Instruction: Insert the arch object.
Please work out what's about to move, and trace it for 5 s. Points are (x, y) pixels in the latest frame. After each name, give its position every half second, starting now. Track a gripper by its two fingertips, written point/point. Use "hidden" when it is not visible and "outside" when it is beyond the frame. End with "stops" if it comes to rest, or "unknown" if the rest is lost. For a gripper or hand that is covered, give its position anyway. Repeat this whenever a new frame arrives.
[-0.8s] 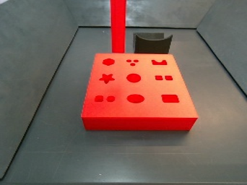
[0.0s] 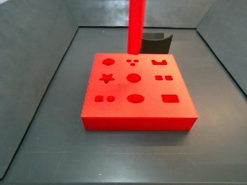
red arch peg: (136, 19) (146, 27) (158, 34) (168, 32) (180, 25) (178, 23) (173, 24) (169, 26) (170, 27) (169, 31) (165, 37)
robot gripper: outside (157, 7)/(145, 4) (168, 15)/(158, 11) (179, 15)/(171, 11) (190, 9)/(185, 4) (186, 7)/(183, 2) (179, 9)/(178, 4) (175, 11)/(174, 6) (177, 12)/(176, 7) (176, 16)/(174, 11) (171, 23)/(169, 18)

